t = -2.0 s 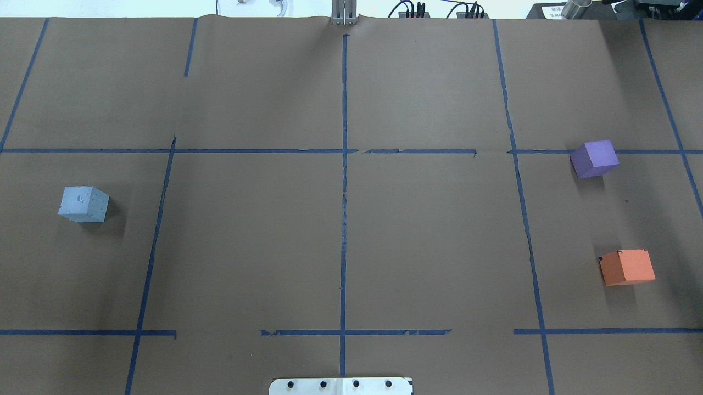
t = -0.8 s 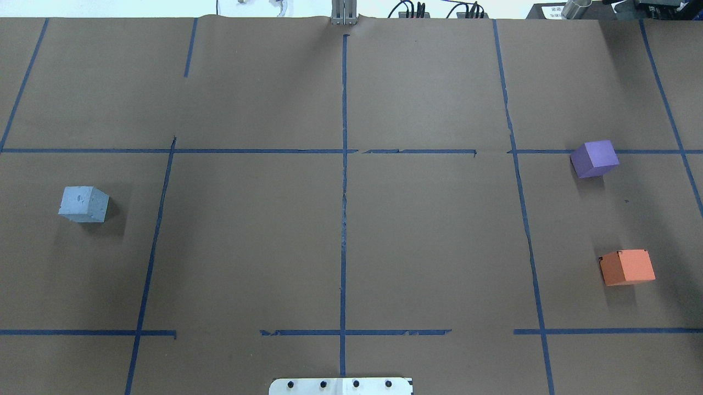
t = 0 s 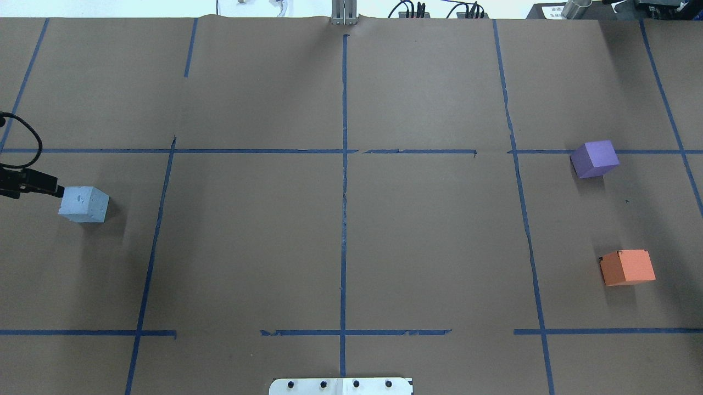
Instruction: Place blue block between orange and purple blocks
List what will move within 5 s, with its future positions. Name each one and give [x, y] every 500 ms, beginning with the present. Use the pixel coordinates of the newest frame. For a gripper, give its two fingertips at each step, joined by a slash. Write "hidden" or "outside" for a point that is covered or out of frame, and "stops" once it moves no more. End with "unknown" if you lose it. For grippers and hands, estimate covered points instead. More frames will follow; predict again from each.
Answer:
light blue block: [83, 204] [83, 204] [83, 204] [83, 204] [97, 195] [170, 185] [265, 188] [326, 204] [343, 212] stops
robot's left gripper: [19, 192]/[59, 191] [46, 199]/[86, 198] [59, 203]/[99, 204] [67, 205]/[104, 206] [83, 202]/[105, 202] [158, 169]/[181, 169] [260, 186]/[283, 185] [321, 208]/[343, 207] [333, 213]/[359, 212] [313, 186]/[355, 183] [221, 146]/[265, 148]

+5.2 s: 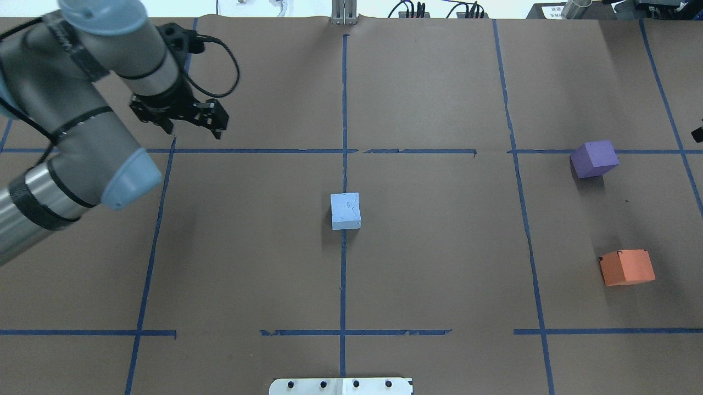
light blue block: [345, 211] [345, 211] [345, 211] [345, 211] [345, 211] [345, 211] [345, 211] [351, 206] [373, 193] [467, 174] [557, 183]
robot's left gripper: [171, 129]/[215, 134] [11, 111]/[55, 124] outside outside stops
robot's right gripper: [696, 137]/outside [586, 105]/[629, 100] [473, 130]/[519, 128] [368, 176]/[415, 175] [319, 192]/[363, 191] [323, 201]/[365, 200] [328, 208]/[368, 207] [334, 209]/[358, 208] [359, 187]/[383, 187] [453, 167]/[477, 164] [545, 177]/[568, 174]

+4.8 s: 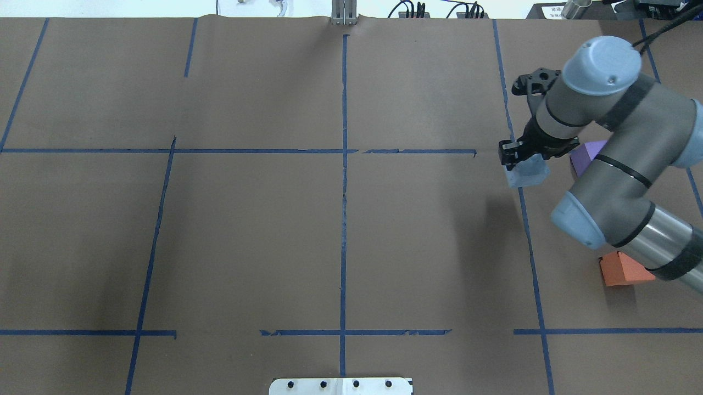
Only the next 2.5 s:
light blue block: [527, 170] [593, 198] [610, 210] [616, 214] stops
robot's right gripper: [509, 167]/[533, 163] [577, 194]/[600, 191] [601, 210]/[625, 208] [596, 207]/[634, 203] [631, 179]/[673, 175] outside

